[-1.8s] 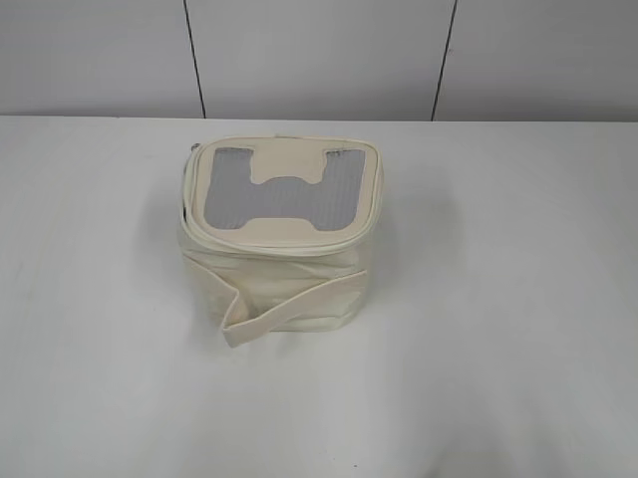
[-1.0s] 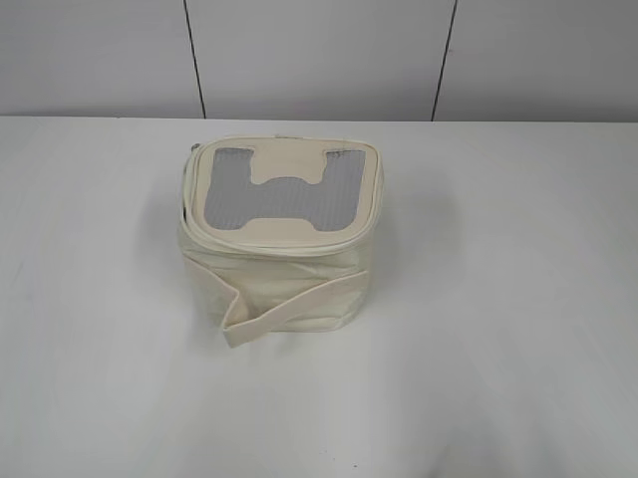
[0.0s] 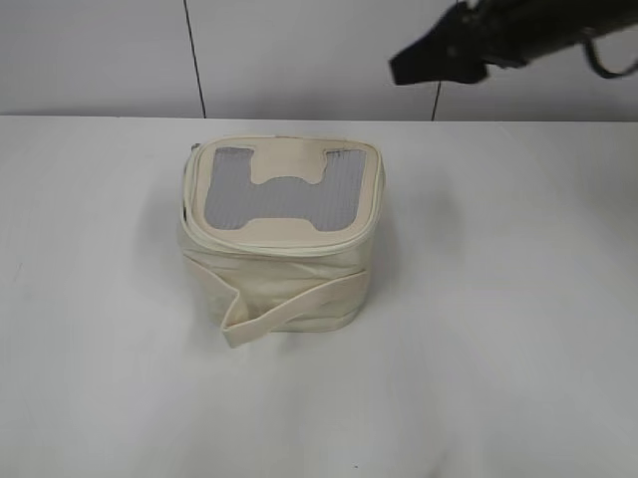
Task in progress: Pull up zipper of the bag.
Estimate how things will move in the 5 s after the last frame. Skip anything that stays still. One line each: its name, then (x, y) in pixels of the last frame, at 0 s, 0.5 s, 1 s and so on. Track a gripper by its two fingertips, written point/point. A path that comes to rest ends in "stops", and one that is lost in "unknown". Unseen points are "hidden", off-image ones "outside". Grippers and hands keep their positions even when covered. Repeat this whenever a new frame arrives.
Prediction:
metal ring zipper pull: (194, 150) (193, 153) (192, 155) (190, 156) (190, 156) (190, 155) (191, 155) (191, 155) (184, 156) (169, 163) (152, 187)
robot's left gripper: outside outside outside (46, 125)/(81, 146) (149, 124)/(160, 152) (178, 125)/(184, 157) (191, 128)/(195, 158) (204, 148)/(206, 172) (188, 163)/(188, 163) (163, 187)/(163, 187) (131, 210)/(131, 210)
robot's right gripper: (388, 73)/(410, 62) (247, 115)/(262, 107) (250, 151)/(253, 150) (250, 156)/(252, 155) (250, 157)/(252, 156) (249, 157)/(251, 156) (249, 157)/(251, 156) (249, 157)/(250, 156) (249, 157)/(251, 156) (248, 157)/(251, 156) (243, 160)/(246, 161)

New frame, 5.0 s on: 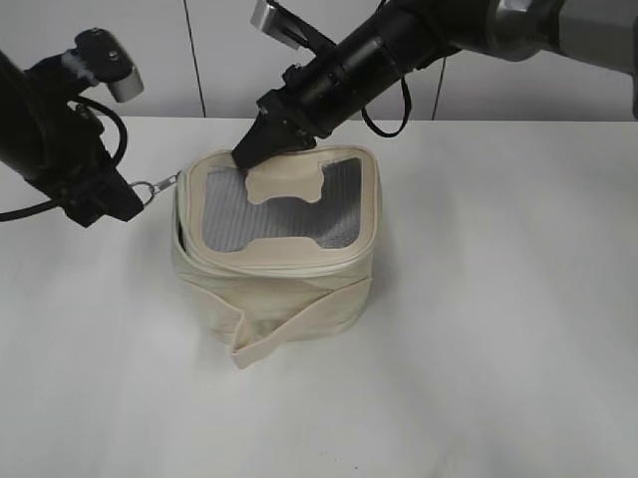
metal ring zipper pull: (151, 189) (142, 213) (209, 305) (235, 303) (264, 299) (262, 298) (259, 298) (257, 296) (259, 291) stops
robot's left gripper: (129, 213)/(129, 213) (120, 237)/(120, 237) (195, 339)/(195, 339) (274, 329)/(275, 332) (156, 223)/(177, 247) (281, 79)/(295, 92) (339, 131)/(347, 146) (329, 152)/(335, 162) (330, 159)/(331, 160) stops
robot's right gripper: (243, 161)/(245, 161) (239, 162)/(241, 162) (241, 162)/(243, 163) (244, 164)/(247, 164) (367, 83)/(384, 90) (427, 190)/(445, 188) (422, 210)/(440, 206) (396, 203)/(413, 199) (380, 219)/(396, 213) (364, 211)/(380, 205) (370, 214)/(370, 214)

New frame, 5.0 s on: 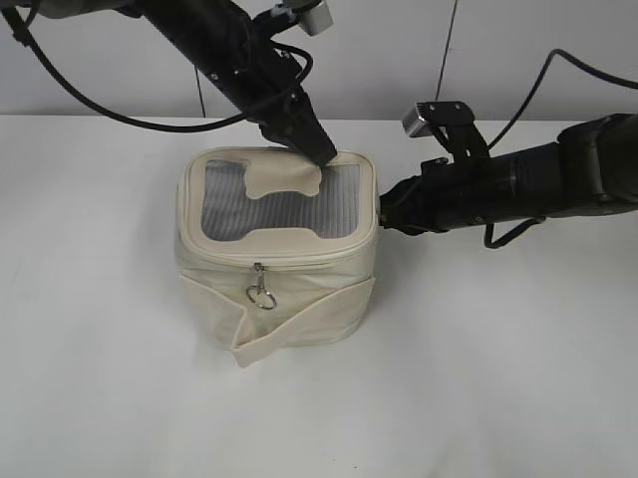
metal ring zipper pull: (260, 290) (265, 291) (268, 285) (256, 278) (254, 276) (252, 277) stops
metal ring zipper pull: (382, 215) (397, 224) (353, 279) (282, 285) (277, 286) (283, 288) stops
robot's left gripper: (327, 157)/(328, 159) (327, 158)/(328, 159) (329, 153)/(331, 154) (345, 155)/(348, 156) (342, 147)/(359, 150) (318, 90)/(337, 92) (6, 123)/(32, 133) outside stops
robot's right gripper: (370, 214)/(370, 214) (405, 244)/(405, 244) (374, 315)/(374, 314) (256, 308)/(257, 307) (258, 375)/(277, 362) (381, 409)/(420, 379) outside outside stops

